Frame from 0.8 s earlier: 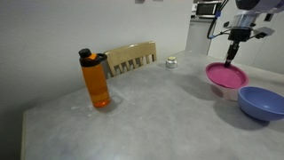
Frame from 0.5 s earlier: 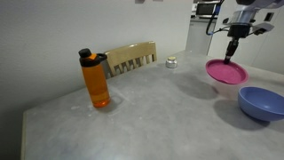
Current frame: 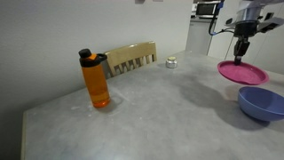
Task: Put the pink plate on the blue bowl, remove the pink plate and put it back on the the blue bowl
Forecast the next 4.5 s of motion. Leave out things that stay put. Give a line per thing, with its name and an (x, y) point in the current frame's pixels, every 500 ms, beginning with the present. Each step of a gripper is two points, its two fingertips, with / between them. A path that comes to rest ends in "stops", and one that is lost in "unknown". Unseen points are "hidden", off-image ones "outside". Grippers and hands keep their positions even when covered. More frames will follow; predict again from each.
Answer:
pink plate: (243, 73) (262, 77) (265, 84) (266, 91) (266, 95) (262, 95) (259, 94) stops
blue bowl: (263, 104) (263, 104) (263, 104) (263, 104) (262, 103) (259, 102) (257, 101) stops
gripper: (237, 64)/(238, 64) (256, 67)/(257, 67) (258, 73)/(259, 73) (257, 78)/(258, 78) (257, 82)/(258, 83) (254, 83)/(255, 83) (249, 81)/(250, 82) (247, 81)/(249, 82) (244, 79)/(249, 81) (247, 63)/(249, 68)

